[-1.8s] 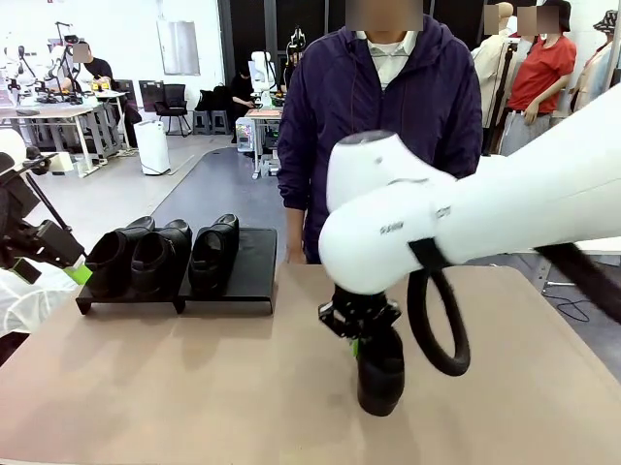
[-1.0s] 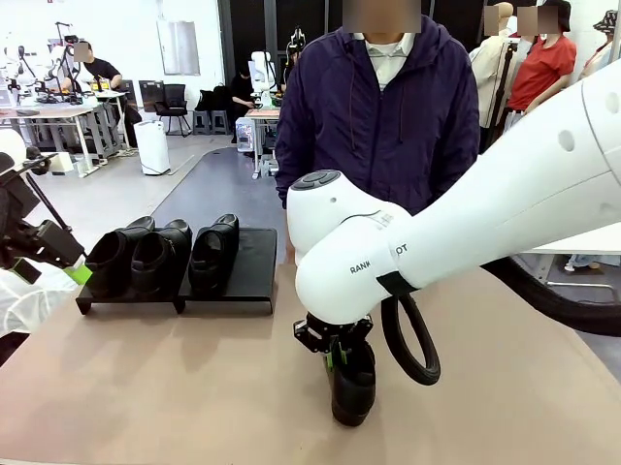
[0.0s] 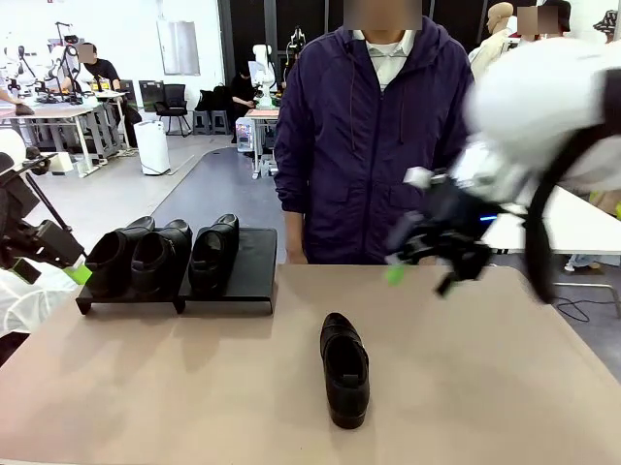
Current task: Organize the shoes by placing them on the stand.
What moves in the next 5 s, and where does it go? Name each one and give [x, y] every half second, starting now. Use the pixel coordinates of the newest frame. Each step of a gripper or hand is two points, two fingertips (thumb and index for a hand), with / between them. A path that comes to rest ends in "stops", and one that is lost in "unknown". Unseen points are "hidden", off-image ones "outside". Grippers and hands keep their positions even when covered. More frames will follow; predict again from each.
robot's left gripper: [82, 279]/[38, 277] [82, 279]/[38, 277] [82, 279]/[38, 277] [82, 279]/[38, 277] [84, 279]/[40, 278] [244, 321]/[188, 321] [340, 345]/[284, 352] [349, 347]/[293, 354] [352, 344]/[301, 349] [350, 371]/[302, 372] [348, 375]/[313, 377]
robot's right gripper: [424, 298]/[377, 284] [577, 290]/[534, 262] [578, 296]/[533, 269] stops

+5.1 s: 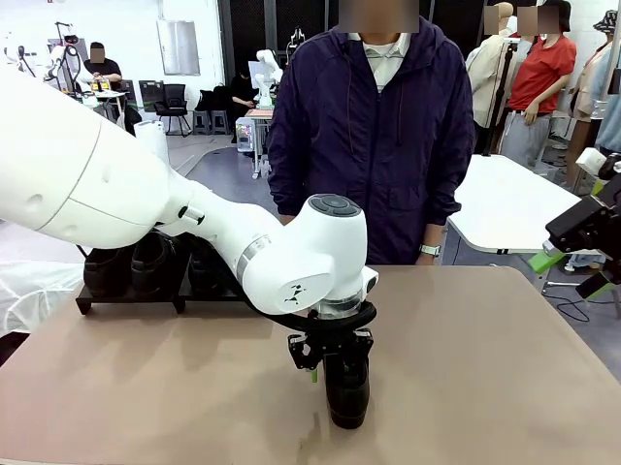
black leather shoe: [344, 370] [349, 369] [351, 326] [328, 290] [317, 267] [305, 250] [277, 230] [267, 235] [258, 240] [256, 240] [255, 246]
human hand on the right: [412, 277]/[418, 290] [411, 277]/[417, 290] [412, 274]/[418, 287] [415, 251]/[420, 262] [416, 237]/[421, 246] [418, 249]/[423, 260] [421, 271]/[427, 283] [421, 274]/[426, 287] [417, 277]/[423, 290] stops
robot's left gripper: [346, 375]/[315, 377] [334, 377]/[328, 377] [334, 345]/[332, 345] [318, 271]/[316, 271] [302, 280]/[300, 280] [280, 263]/[278, 263] [254, 238]/[253, 238] [244, 245]/[242, 245] [239, 253]/[238, 253] [238, 250]/[236, 251] [238, 256]/[237, 256]

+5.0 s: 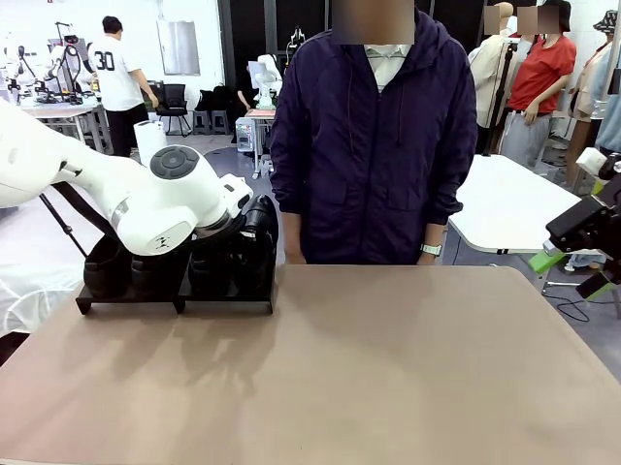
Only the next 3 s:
robot's left gripper: [238, 256]/[237, 256] [245, 252]/[230, 253] [259, 240]/[225, 242] [291, 247]/[254, 243] [236, 238]/[202, 236] [83, 270]/[44, 268] [69, 279]/[26, 280]

